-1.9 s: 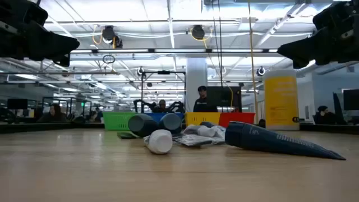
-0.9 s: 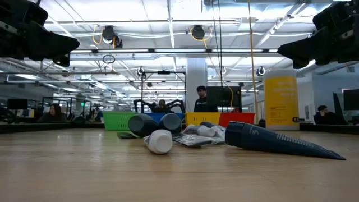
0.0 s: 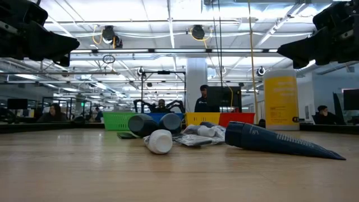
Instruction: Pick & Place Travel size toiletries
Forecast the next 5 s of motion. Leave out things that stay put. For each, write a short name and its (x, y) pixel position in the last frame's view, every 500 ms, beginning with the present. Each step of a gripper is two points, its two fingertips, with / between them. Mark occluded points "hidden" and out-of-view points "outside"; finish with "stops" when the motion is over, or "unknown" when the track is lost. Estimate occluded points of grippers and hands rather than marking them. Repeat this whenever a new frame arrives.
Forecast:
small dark toiletry container: (210, 127) (210, 127) (210, 127) (210, 127) (211, 127) (214, 126) (214, 118) (221, 112) (227, 108) (233, 112) hidden
robot's left gripper: (79, 43)/(76, 41) (79, 42)/(76, 41) (79, 42)/(76, 41) (79, 42)/(77, 41) (82, 42)/(80, 41) (84, 43)/(82, 43) (84, 44)/(82, 43) (85, 47)/(84, 47) stops
robot's right gripper: (283, 60)/(280, 61) (283, 40)/(280, 44) (263, 57)/(261, 60) (221, 85)/(224, 87) (202, 116)/(211, 117) (206, 133)/(214, 133) (196, 106)/(201, 107) (211, 88)/(217, 88) (223, 108)/(229, 108) (226, 115)/(233, 114) (225, 117)/(232, 116)

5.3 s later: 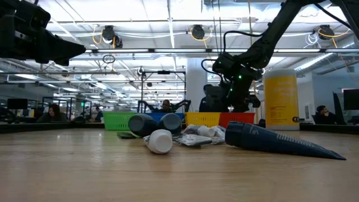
dark gray bottle: (143, 125) (143, 125) (143, 125) (143, 125) (145, 125) (149, 125) (153, 125) (156, 125) (166, 124) (165, 124) (160, 125)
dark gray bottle: (171, 124) (171, 124) (171, 124) (171, 124) (171, 124) (176, 124) (181, 124) (187, 124) (195, 124) stops
white toothpaste tube: (200, 131) (200, 131) (200, 131) (200, 131) (200, 131) (202, 131) (205, 131) (209, 131) (216, 131) stops
robot's left gripper: (86, 49)/(84, 48) (84, 23)/(82, 22) (116, 30)/(116, 30) (145, 80)/(142, 82) (151, 115)/(126, 120) (164, 123)/(140, 130) (158, 130)/(140, 135) (161, 128)/(150, 133) (158, 115)/(160, 119) (172, 112)/(164, 118) (173, 119)/(163, 124)
robot's right gripper: (225, 116)/(233, 116) (194, 76)/(201, 77) (189, 77)/(189, 76) (209, 89)/(210, 89) (215, 90)/(215, 92) (216, 89)/(215, 92) (216, 90)/(215, 92) stops

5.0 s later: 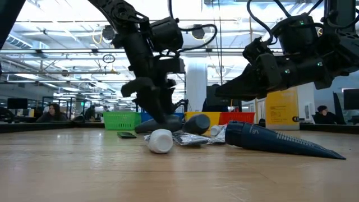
dark gray bottle: (160, 125) (157, 123) (145, 112) hidden hidden hidden hidden hidden hidden hidden hidden
white toothpaste tube: (217, 131) (217, 131) (217, 131) (217, 131) (217, 131) (217, 131) (217, 131) hidden hidden hidden (264, 133)
crinkled white sachet: (223, 136) (223, 136) (223, 136) (223, 136) (223, 136) (223, 136) (223, 136) (223, 137) (224, 138) (229, 138) (236, 137)
robot's left gripper: (173, 119)/(163, 124) (170, 128)/(165, 132) (156, 94)/(159, 99) (134, 105)/(142, 106) (137, 105)/(141, 105) (155, 100)/(157, 100) (166, 92)/(166, 91) (166, 117)/(167, 115) (194, 120)/(195, 118) (189, 138)/(191, 138) (174, 122)/(176, 123)
robot's right gripper: (216, 91)/(216, 95) (217, 92)/(216, 96) (217, 93)/(216, 96) (217, 93)/(216, 96) (217, 93)/(216, 97) (212, 88)/(212, 92) (201, 102)/(196, 107) (221, 118)/(221, 115) (199, 127)/(196, 127) (217, 134)/(219, 131) (201, 126)/(201, 126)

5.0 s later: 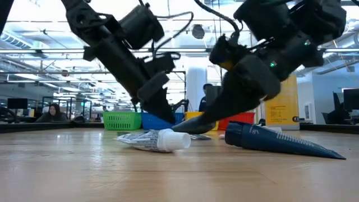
flat silvery packet: (190, 136) (188, 136) (188, 136) (188, 136) (190, 136) (195, 135) (199, 135) (199, 136) (199, 136) (201, 135) (204, 133)
robot's left gripper: (174, 122)/(176, 123) (174, 126)/(175, 127) (178, 135)/(178, 136) (175, 139)/(176, 139) (173, 141)/(175, 140) (173, 142)/(175, 141) (173, 141)/(175, 139) (173, 141)/(175, 139) (173, 141)/(175, 139) (172, 142)/(174, 140) (175, 138)/(176, 134)
robot's right gripper: (201, 126)/(201, 126) (204, 139)/(201, 129) (206, 140)/(202, 125) (211, 143)/(201, 126) (214, 146)/(204, 129) (217, 134)/(207, 116) (228, 141)/(214, 123) (234, 134)/(216, 117) (231, 147)/(215, 129) (230, 141)/(217, 122) (235, 137)/(224, 120)

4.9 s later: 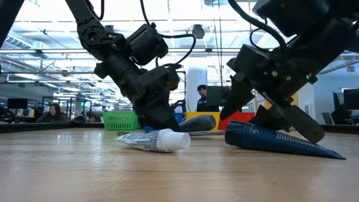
flat silvery packet: (203, 134) (205, 133) (202, 132) (204, 122) (207, 111) (208, 105) (205, 114) hidden hidden hidden hidden
robot's left gripper: (172, 141)/(173, 138) (190, 121)/(188, 119) (193, 97)/(192, 95) (147, 101)/(148, 102) (134, 93)/(138, 94) (126, 103)/(130, 104) (126, 104)/(130, 105) (131, 98)/(135, 99) (173, 83)/(173, 84) (194, 111)/(193, 116) (199, 121)/(196, 126)
robot's right gripper: (235, 137)/(223, 119) (233, 142)/(225, 129) (230, 148)/(225, 141) (218, 110)/(218, 110) (203, 80)/(203, 80) (197, 104)/(197, 104) (199, 112)/(202, 113) (186, 85)/(191, 88) (202, 104)/(204, 103) (250, 99)/(251, 102) (249, 99)/(251, 102)

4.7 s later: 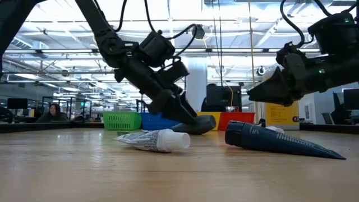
dark gray bottle: (195, 125) (194, 125) (218, 125) (222, 125) (222, 125) (198, 116) (175, 106) (158, 102) (149, 106) (141, 109) (136, 111)
robot's left gripper: (199, 118)/(196, 124) (198, 123)/(194, 127) (193, 115)/(193, 116) (208, 97)/(205, 98) (235, 118)/(223, 126) (222, 138)/(211, 143) (197, 129)/(191, 130) (167, 102)/(166, 102) (139, 113)/(144, 113) (139, 116)/(147, 115) (136, 99)/(142, 98)

